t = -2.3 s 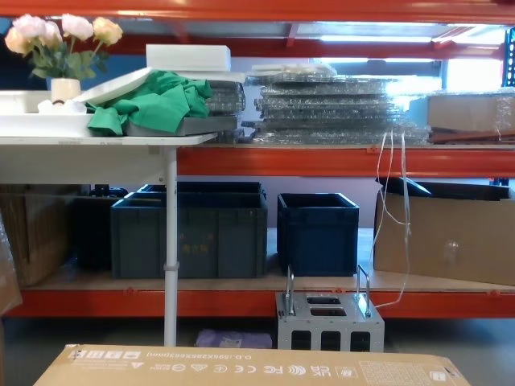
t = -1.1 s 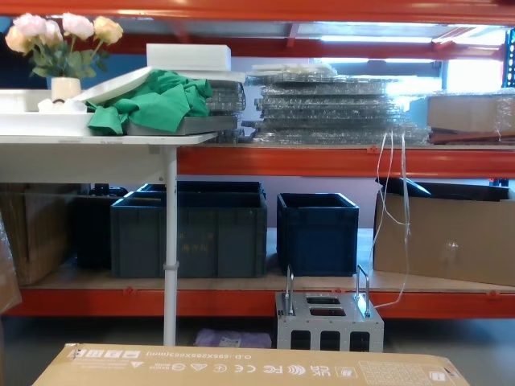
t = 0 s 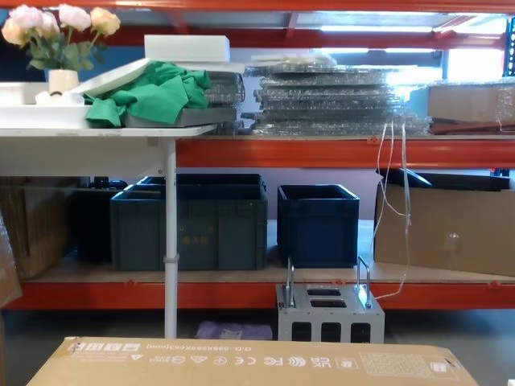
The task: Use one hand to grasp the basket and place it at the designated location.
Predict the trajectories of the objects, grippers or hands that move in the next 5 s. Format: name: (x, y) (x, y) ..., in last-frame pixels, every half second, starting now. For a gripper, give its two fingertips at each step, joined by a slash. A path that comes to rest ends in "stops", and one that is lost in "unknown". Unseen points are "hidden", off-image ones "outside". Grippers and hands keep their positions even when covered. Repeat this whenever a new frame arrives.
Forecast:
clear plastic basket with brown rod handle: hidden hidden hidden hidden hidden hidden hidden hidden hidden (501, 170) (509, 256)

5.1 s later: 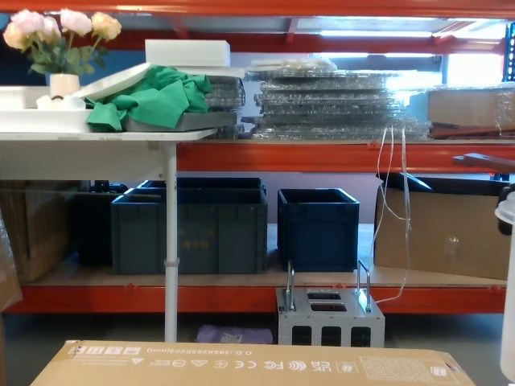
clear plastic basket with brown rod handle: (510, 273) (496, 275) (481, 271) (463, 279) (448, 286) (425, 298) (387, 316) (361, 329) (360, 338) (358, 347) (359, 356)
black robot gripper: outside outside outside outside outside (495, 275)/(494, 271) (450, 320)/(445, 314) (423, 357)/(416, 352) (414, 373)/(407, 371) (406, 384)/(400, 384) (409, 384)/(403, 384)

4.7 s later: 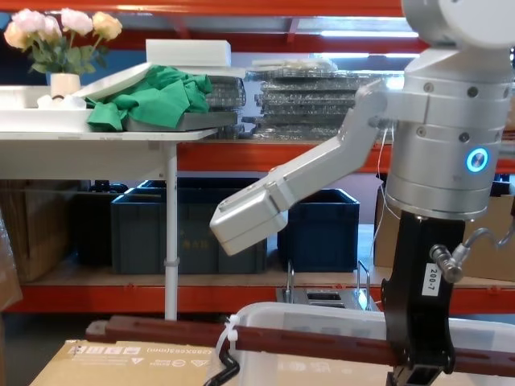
clear plastic basket with brown rod handle: (358, 351) (360, 360) (362, 368) (365, 364) (365, 362) (364, 360) stops
black robot gripper: (406, 384)/(400, 384) (412, 384)/(405, 384) (410, 384)/(403, 384) (415, 384)/(408, 384) (416, 384)/(409, 384) (415, 384)/(407, 384) (412, 384)/(404, 384) (412, 384)/(401, 384) (416, 384)/(398, 381) (419, 384)/(403, 361) (416, 384)/(407, 335)

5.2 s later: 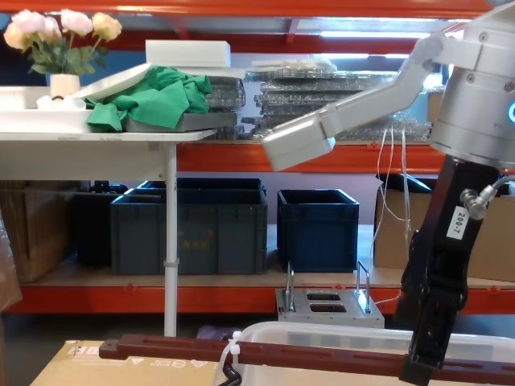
black robot gripper: (414, 384)/(407, 326) (419, 356)/(412, 298) (428, 325)/(419, 272) (439, 293)/(430, 245) (442, 276)/(433, 230) (441, 279)/(432, 233) (441, 280)/(432, 234) (435, 298)/(424, 247) (425, 327)/(410, 269) (414, 353)/(397, 289) (425, 367)/(402, 317)

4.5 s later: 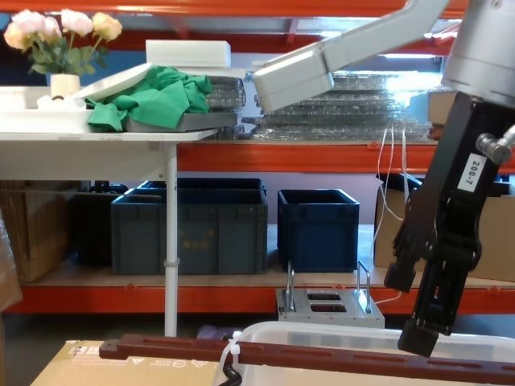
clear plastic basket with brown rod handle: (362, 358) (362, 358) (362, 358) (363, 359) (367, 364) (368, 366) (364, 361) (363, 351) (366, 333) (370, 315) (387, 287)
black robot gripper: (414, 353)/(397, 289) (425, 367)/(402, 317) (436, 381)/(407, 344) (452, 384)/(422, 374) (462, 384)/(439, 384) (462, 384)/(449, 384) (459, 384)/(450, 384) (452, 373)/(444, 372) (443, 341)/(438, 339) (434, 308)/(432, 305) (452, 259)/(452, 255)

